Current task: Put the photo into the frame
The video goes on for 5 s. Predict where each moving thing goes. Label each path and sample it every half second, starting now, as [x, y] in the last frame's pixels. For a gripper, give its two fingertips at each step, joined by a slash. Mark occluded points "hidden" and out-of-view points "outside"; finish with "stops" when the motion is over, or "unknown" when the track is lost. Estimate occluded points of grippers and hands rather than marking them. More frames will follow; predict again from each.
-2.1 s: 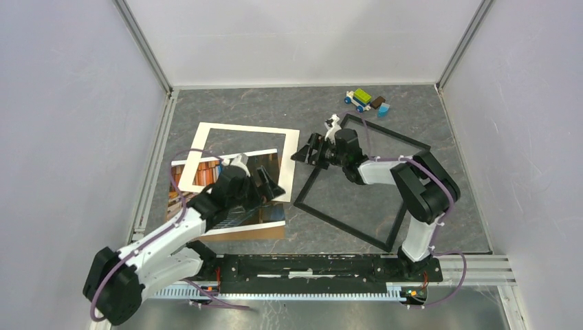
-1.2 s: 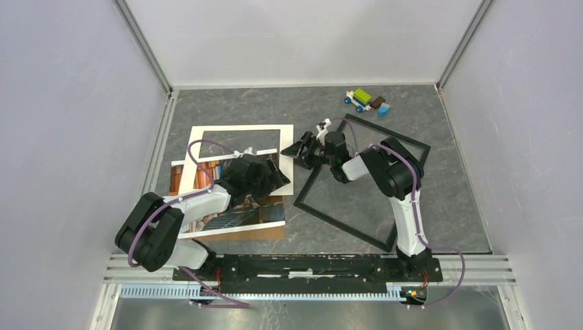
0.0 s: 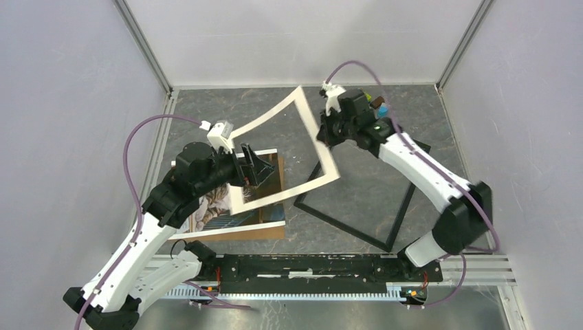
cream mat border: [275, 155] hidden [370, 160] [371, 164] [357, 164] [359, 165] [362, 165] [364, 167] [365, 169] [366, 172] [367, 174]
robot's left gripper: [254, 165]/[274, 166] [252, 171]/[271, 174] [252, 174]/[272, 178] stops
robot's right gripper: [319, 136]/[319, 136] [399, 111]/[399, 111] [355, 190]/[355, 190] [347, 202]/[347, 202] [343, 200]/[343, 200] [351, 204]/[351, 204] [359, 196]/[359, 196] [359, 187]/[359, 187] stops

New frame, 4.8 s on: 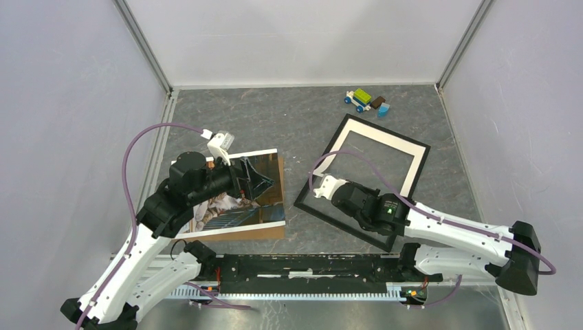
photo print with white back: [227, 193] [227, 193] [227, 193] [227, 193] [227, 193] [227, 193] [227, 193] [227, 193] [227, 193] [227, 192] [247, 181]
robot's left gripper: [254, 175]/[273, 180] [253, 177]/[272, 183] [252, 179]/[272, 184] [253, 179]/[272, 184] [254, 181]/[273, 186] [243, 206]/[266, 198] [238, 210]/[258, 197] [240, 205]/[260, 192] [241, 203]/[260, 190] [241, 202]/[260, 190] [240, 178]/[261, 171]
robot's right gripper: [363, 189]/[363, 189] [355, 197]/[358, 190] [354, 212]/[360, 187] [349, 219]/[355, 193] [347, 205]/[364, 190] [294, 183]/[313, 178] [268, 149]/[283, 148] [265, 146]/[278, 146] [265, 153]/[273, 155] [264, 154]/[265, 154] [274, 142]/[274, 142]

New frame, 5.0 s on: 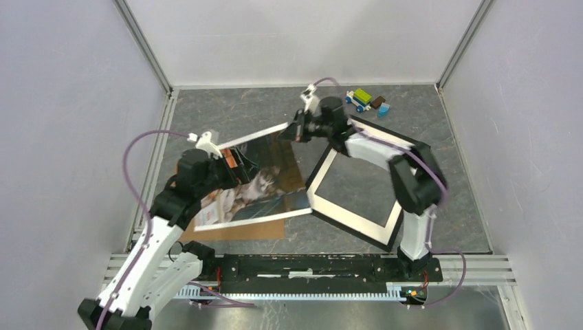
photo print with white back: [249, 180] [328, 133] [382, 150] [387, 185] [374, 184] [368, 183] [363, 178] [360, 173] [363, 178] stops
robot's left gripper: [239, 172]/[260, 167] [242, 171]/[262, 169] [243, 177]/[263, 175] [244, 180]/[264, 177] stops
robot's right gripper: [280, 137]/[280, 137] [367, 69]/[367, 69] [347, 183]/[347, 183] [343, 186]/[343, 186] [327, 184]/[327, 184] [322, 183]/[322, 183] [321, 179]/[321, 179] [324, 178]/[324, 178] [324, 184]/[324, 184] [325, 183]/[325, 183] [326, 180]/[326, 180]

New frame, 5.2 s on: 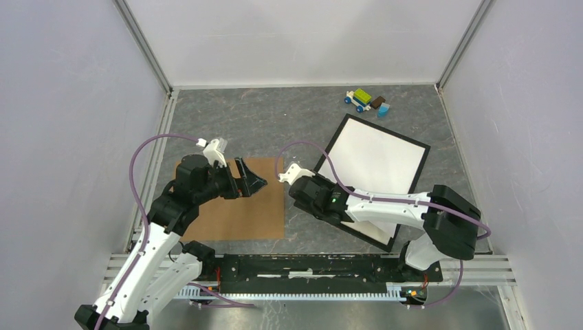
robot's left gripper: [246, 183]/[265, 181] [246, 182]/[265, 181] [245, 182]/[265, 181] [245, 182]/[265, 181] [245, 182]/[265, 181] [240, 198]/[261, 189] [195, 190]/[215, 173] [161, 191]/[179, 174] [169, 184]/[188, 171] stops
robot's right gripper: [327, 179]/[327, 179] [324, 179]/[324, 179] [322, 183]/[323, 181] [320, 194]/[327, 180] [311, 207]/[323, 187] [297, 191]/[313, 184] [272, 186]/[290, 185] [271, 184]/[290, 184] [272, 188]/[291, 187] [270, 184]/[289, 186] [261, 182]/[279, 186]

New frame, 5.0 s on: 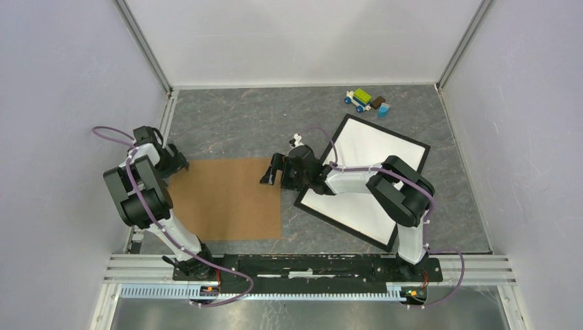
brown backing board: [223, 199] [229, 198] [245, 201] stops
robot's left gripper: [169, 183]/[187, 169] [175, 182]/[192, 167] [191, 178]/[207, 162] stops
robot's right gripper: [261, 182]/[279, 186] [259, 170]/[276, 176] [273, 170]/[293, 173] [286, 181]/[309, 185] [280, 178]/[301, 184] [284, 178]/[305, 183] [285, 179]/[306, 184] [280, 178]/[299, 183] [275, 169]/[292, 176] [287, 181]/[307, 187] [284, 176]/[301, 183]

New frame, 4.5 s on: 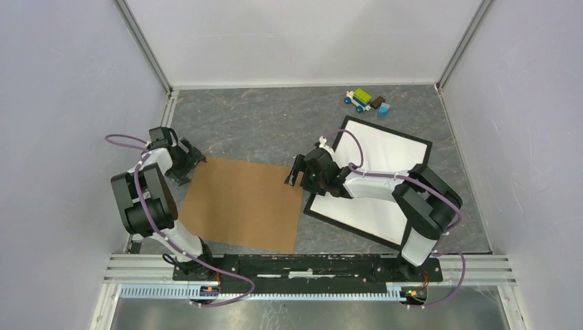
brown backing board: [242, 203] [242, 202] [241, 200] [246, 200] [255, 201] [262, 201] [268, 200] [270, 199] [270, 199] [270, 199] [262, 192]
robot's left gripper: [190, 179]/[205, 162] [190, 179]/[204, 161] [190, 179]/[204, 161] [193, 178]/[207, 161] [211, 176]/[226, 160] [212, 183]/[230, 169] [221, 157]/[242, 147] [228, 153]/[249, 144] stops
robot's right gripper: [287, 181]/[307, 187] [284, 176]/[301, 182] [284, 175]/[300, 182] [288, 172]/[303, 180] [306, 177]/[322, 186] [313, 171]/[334, 157] [302, 250]/[299, 224] [302, 250]/[299, 231] [304, 248]/[300, 231] [309, 234]/[307, 221] [302, 222]/[302, 220]

